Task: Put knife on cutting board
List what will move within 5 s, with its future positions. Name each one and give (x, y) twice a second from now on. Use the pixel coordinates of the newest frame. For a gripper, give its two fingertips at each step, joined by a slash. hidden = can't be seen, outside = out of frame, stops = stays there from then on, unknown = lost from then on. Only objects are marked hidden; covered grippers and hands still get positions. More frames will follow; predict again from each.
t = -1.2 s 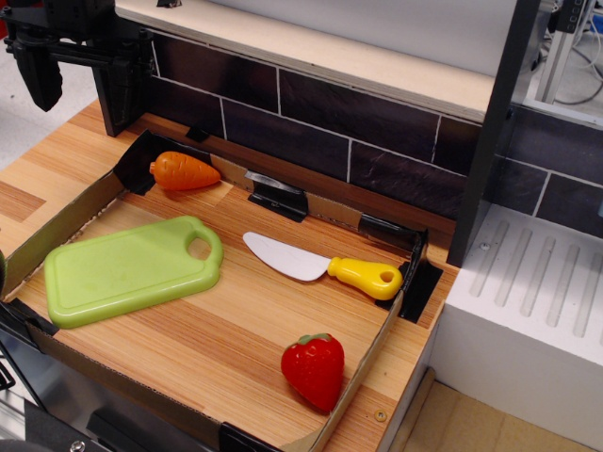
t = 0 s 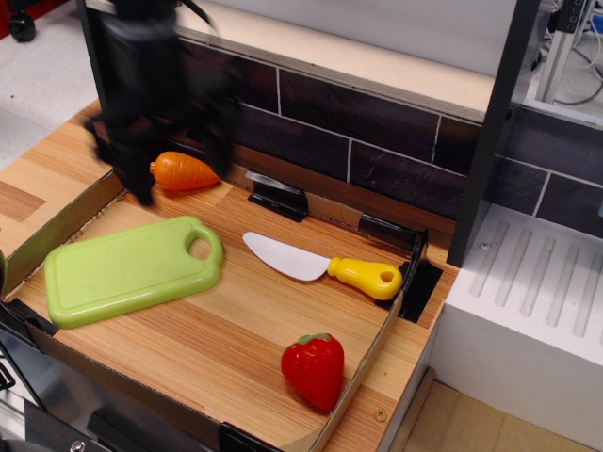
toy knife with yellow handle: (323, 266) (323, 266) (323, 266) (324, 266) (326, 266) (314, 251) (272, 237) (198, 238) (144, 243) (128, 252) (125, 251)
black robot gripper: (145, 203)/(224, 176) (232, 239)/(301, 205) (302, 272)/(360, 234) (341, 299)/(390, 261) (357, 310)/(389, 278) (347, 292)/(368, 266) (309, 269)/(324, 244) (241, 254)/(248, 226) (192, 250)/(191, 222) (174, 257)/(174, 228) (167, 255)/(169, 226)

